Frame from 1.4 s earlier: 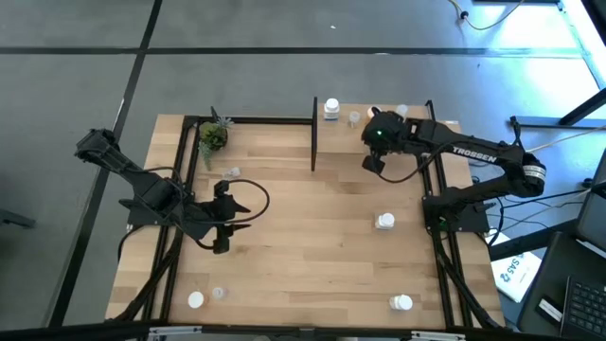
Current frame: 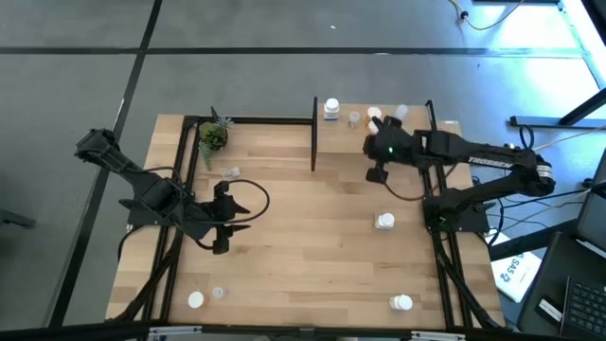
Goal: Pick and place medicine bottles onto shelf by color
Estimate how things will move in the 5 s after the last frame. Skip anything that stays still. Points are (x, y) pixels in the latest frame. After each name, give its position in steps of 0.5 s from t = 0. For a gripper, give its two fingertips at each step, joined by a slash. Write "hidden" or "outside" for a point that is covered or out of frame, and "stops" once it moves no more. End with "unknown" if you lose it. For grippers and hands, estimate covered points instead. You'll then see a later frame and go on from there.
robot's left gripper: (251, 214)/(251, 226) (245, 227)/(243, 239) (228, 243)/(227, 257) (211, 266)/(211, 279) (196, 291)/(196, 305) (195, 296)/(195, 309) (195, 298)/(195, 311) (199, 296)/(200, 309) (198, 297)/(201, 310) (191, 287)/(195, 309) (193, 284)/(197, 306)
robot's right gripper: (365, 147)/(365, 147) (356, 177)/(357, 176) (352, 203)/(352, 202) (348, 248)/(347, 247) (349, 262)/(349, 262) (345, 255)/(344, 254) stops

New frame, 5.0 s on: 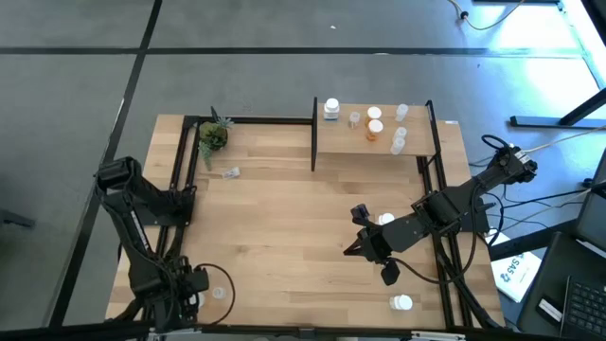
orange pill bottle with white cap: (197, 298) (197, 298) (197, 298) hidden hidden hidden hidden hidden (216, 258) (228, 253) (239, 249)
robot's left gripper: (193, 284)/(197, 306) (196, 282)/(200, 304) (197, 278)/(202, 299) (198, 272)/(206, 291) (198, 270)/(205, 289) (199, 270)/(206, 286) (200, 272)/(204, 281) (199, 266)/(204, 276) (221, 251)/(224, 262) (240, 246)/(242, 255) (242, 248)/(243, 257)

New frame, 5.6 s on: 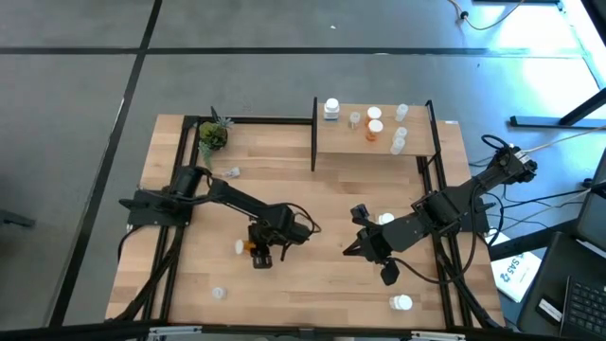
orange pill bottle with white cap: (245, 246) (261, 245) (276, 241) hidden hidden hidden hidden (288, 221) stops
robot's left gripper: (250, 245)/(251, 254) (267, 244)/(270, 252) (279, 232)/(284, 240) (281, 224)/(290, 230) (282, 220)/(291, 222) (282, 216)/(293, 218) (281, 209)/(295, 212) (268, 215)/(281, 226) (256, 244)/(263, 261) (253, 241)/(260, 258) (246, 231)/(251, 249)

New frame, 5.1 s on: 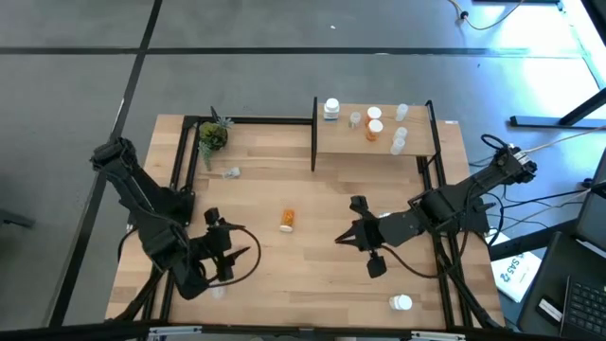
robot's right gripper: (336, 243)/(336, 242) (320, 244)/(319, 242) (308, 254)/(308, 249) (307, 260)/(307, 241) (306, 252)/(308, 232) (295, 255)/(301, 235) (284, 268)/(291, 250) (281, 263)/(289, 249) (275, 259)/(287, 239) (270, 253)/(286, 233) (270, 245)/(288, 228)

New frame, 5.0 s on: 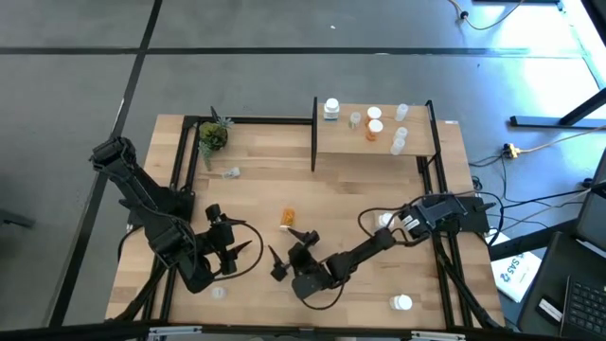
orange pill bottle with white cap: (288, 221) (288, 221) (285, 219) (285, 219) (286, 219) (288, 216) (287, 216) (287, 218) (287, 221) (290, 224) (299, 232)
robot's right gripper: (270, 245)/(288, 228) (273, 236)/(292, 222) (275, 230)/(295, 217) (276, 225)/(295, 213) (278, 224)/(296, 214) (281, 223)/(294, 215) (283, 224)/(294, 217) (282, 227)/(294, 220) (283, 229)/(294, 222) (286, 233)/(296, 225) (299, 243)/(309, 233)

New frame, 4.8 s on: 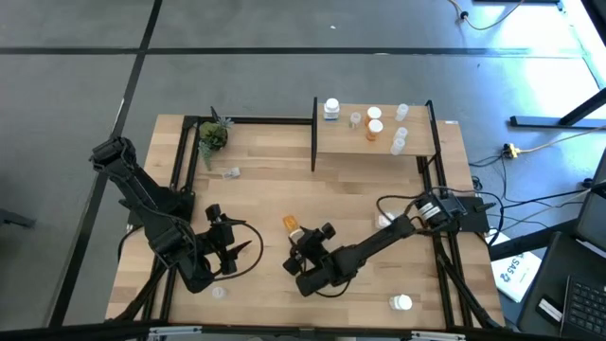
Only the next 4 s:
orange pill bottle with white cap: (294, 226) (308, 240) hidden hidden hidden (349, 180) hidden hidden hidden
robot's left gripper: (246, 223)/(252, 241) (246, 223)/(252, 241) (246, 223)/(252, 241) (247, 222)/(251, 241) (251, 219)/(256, 238) (258, 206)/(265, 222) (260, 198)/(268, 215) (260, 194)/(269, 209) (261, 194)/(270, 209)
robot's right gripper: (290, 237)/(300, 228) (309, 253)/(317, 241) (335, 246)/(342, 233) (352, 244)/(357, 230) (366, 225)/(372, 211) (355, 184)/(362, 173) (375, 171)/(382, 161) (380, 164)/(389, 154) (371, 155)/(380, 146)

